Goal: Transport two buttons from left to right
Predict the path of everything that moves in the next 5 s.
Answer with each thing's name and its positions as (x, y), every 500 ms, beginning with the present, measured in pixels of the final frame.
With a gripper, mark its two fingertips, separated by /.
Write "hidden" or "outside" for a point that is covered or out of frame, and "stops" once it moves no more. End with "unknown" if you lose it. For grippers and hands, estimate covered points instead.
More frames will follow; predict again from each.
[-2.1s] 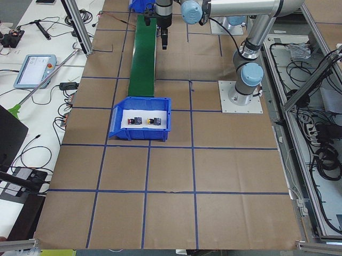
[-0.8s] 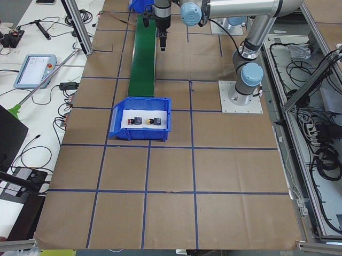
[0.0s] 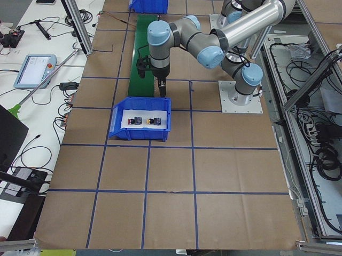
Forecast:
yellow push button: (154, 122) (154, 122) (154, 122) (154, 122) (154, 122) (154, 122) (154, 122) (153, 120) (150, 117) (142, 100) (137, 83)
robot's left gripper: (162, 95)/(161, 81) (158, 108)/(156, 93) (152, 114)/(152, 100) (151, 121)/(152, 107) (153, 125)/(153, 112) (155, 130)/(155, 117) (155, 128)/(155, 117) (154, 125)/(155, 119) (151, 121)/(152, 115) (143, 106)/(144, 99) (134, 80)/(135, 74)

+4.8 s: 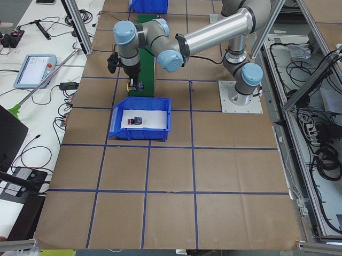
yellow push button: (135, 86) (139, 79) (142, 76) (144, 79) (140, 82) (139, 82) (140, 80) (140, 78) (141, 76) hidden hidden
robot's left gripper: (136, 91)/(137, 85) (138, 74)/(139, 69) (144, 80)/(145, 75) (145, 82)/(146, 77) (141, 85)/(142, 80) (140, 85)/(142, 80) (137, 83)/(141, 72) (139, 69)/(142, 58) (139, 74)/(142, 62) (138, 96)/(141, 82) (134, 116)/(138, 102)

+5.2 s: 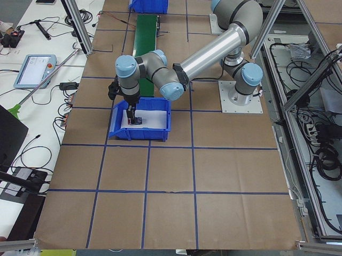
yellow push button: hidden hidden (141, 66) (141, 64) (142, 62) (142, 60) (142, 58) (142, 55) (142, 54) (142, 51) (143, 49)
red push button: (135, 121) (135, 121) (135, 121) (135, 121) (135, 121) (135, 122) (135, 122) (135, 118) (137, 110) (140, 92) (143, 73)
robot's left gripper: (133, 118)/(136, 104) (131, 120)/(134, 107) (130, 125)/(133, 111) (131, 128)/(133, 114) (131, 128)/(134, 115) (132, 127)/(133, 117) (132, 124)/(132, 119) (131, 121)/(132, 117) (134, 111)/(135, 106) (135, 93)/(136, 88) (138, 73)/(138, 69)
robot's right gripper: outside outside outside outside outside outside outside (155, 5)/outside (150, 10)/(152, 4) (147, 13)/(149, 7) (144, 18)/(146, 12)

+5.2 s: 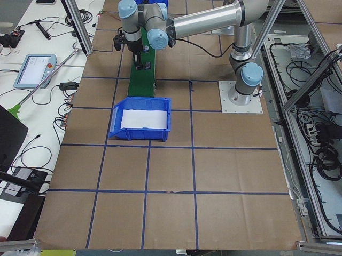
yellow push button: (143, 49) hidden hidden hidden hidden hidden hidden hidden (144, 33) (144, 31) (145, 25)
red push button: (144, 66) (143, 72) (142, 78) (142, 81) (140, 82) (139, 83) (139, 81) (139, 78) (140, 75) (140, 73) (140, 71)
robot's left gripper: (140, 70)/(140, 65) (144, 72)/(144, 68) (141, 81)/(142, 78) (136, 84)/(137, 81) (135, 86)/(136, 82) (134, 86)/(136, 78) (136, 80)/(138, 69) (148, 62)/(148, 51) (162, 49)/(162, 39) (165, 48)/(164, 38) (165, 48)/(164, 37)
robot's right gripper: (144, 19)/(146, 13) (143, 22)/(145, 16) (143, 22)/(145, 16) (143, 22)/(145, 17) (144, 23)/(146, 17) (144, 23)/(146, 17) (143, 24)/(146, 19) (142, 28)/(145, 22) (142, 31)/(145, 25) (143, 33)/(146, 27) (144, 34)/(147, 28)

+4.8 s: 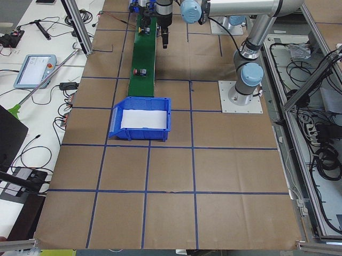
yellow push button: (144, 30) (145, 19) (145, 9) hidden hidden hidden hidden hidden hidden hidden hidden
red push button: (140, 72) (140, 69) (140, 66) (141, 64) (141, 62) (141, 59) (141, 57) (142, 55) (142, 53) (142, 51) (142, 48)
robot's right gripper: (144, 34)/(147, 28) (145, 32)/(146, 29) (145, 16)/(147, 13) outside outside outside outside outside (158, 2)/outside (158, 3)/(158, 0) (156, 3)/outside

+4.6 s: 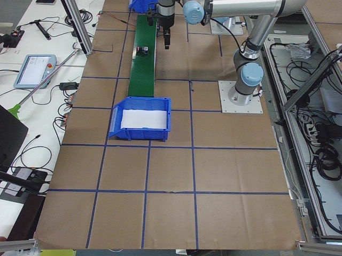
red push button: (142, 50) (142, 48) (143, 45) (143, 43) (143, 41) (143, 40) (143, 38) (143, 36) (143, 34) (144, 32) (144, 30)
robot's right gripper: (157, 3)/(158, 0) (155, 2)/outside outside outside outside outside (144, 0)/outside (141, 12)/(143, 5) (141, 22)/(143, 15) (142, 26)/(144, 20) (143, 32)/(146, 25)

